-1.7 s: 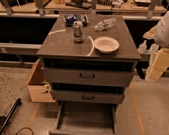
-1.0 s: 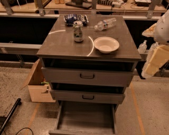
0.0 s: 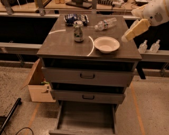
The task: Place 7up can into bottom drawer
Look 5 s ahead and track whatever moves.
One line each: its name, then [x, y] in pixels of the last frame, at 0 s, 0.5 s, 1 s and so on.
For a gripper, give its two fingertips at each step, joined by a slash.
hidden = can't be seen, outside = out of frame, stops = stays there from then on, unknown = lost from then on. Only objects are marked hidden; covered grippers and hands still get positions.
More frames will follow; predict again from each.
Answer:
green and silver 7up can: [78, 31] [78, 31] [78, 31] [78, 31] [78, 31] [78, 31] [78, 31] [77, 32] [80, 29] [84, 29] [88, 35]
white robot gripper with tan fingers: [132, 12]/[123, 40] [125, 7]/[114, 32] [119, 7]/[105, 30] [112, 10]/[97, 32] [102, 12]/[85, 32] [95, 14]/[78, 33] [87, 17]/[73, 34] [79, 21]/[71, 34] [79, 20]/[74, 29] [84, 19]/[79, 28] [89, 23]/[84, 34]

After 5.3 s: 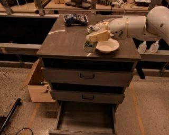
green and silver 7up can: [91, 39] [90, 40] [89, 43] [84, 61] [83, 75] [83, 83] [83, 84] [85, 91] [86, 97] [86, 101] [86, 102]
white robot gripper with tan fingers: [93, 26]/[87, 38] [92, 27]/[86, 39] [92, 28]/[84, 42] [85, 47]/[78, 61] [82, 62]/[76, 76] [82, 72]/[77, 86] [82, 72]/[77, 86] [84, 81]/[79, 95] [85, 89]/[81, 103] [85, 95]/[81, 107] [84, 96]/[81, 108]

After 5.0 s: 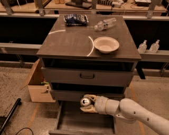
green and silver 7up can: [86, 102] [83, 108] [81, 115] [81, 118] [81, 119] [80, 119] [79, 118] [79, 118] [80, 118] stops
white robot gripper with tan fingers: [84, 96]/[81, 108] [82, 102]/[79, 114] [79, 109]/[77, 121] [80, 113]/[77, 123] [79, 114]/[77, 124] [79, 114]/[76, 124] [78, 114]/[76, 123] [79, 111]/[76, 124] [82, 107]/[77, 129] [85, 110]/[81, 126] [89, 114]/[87, 119]

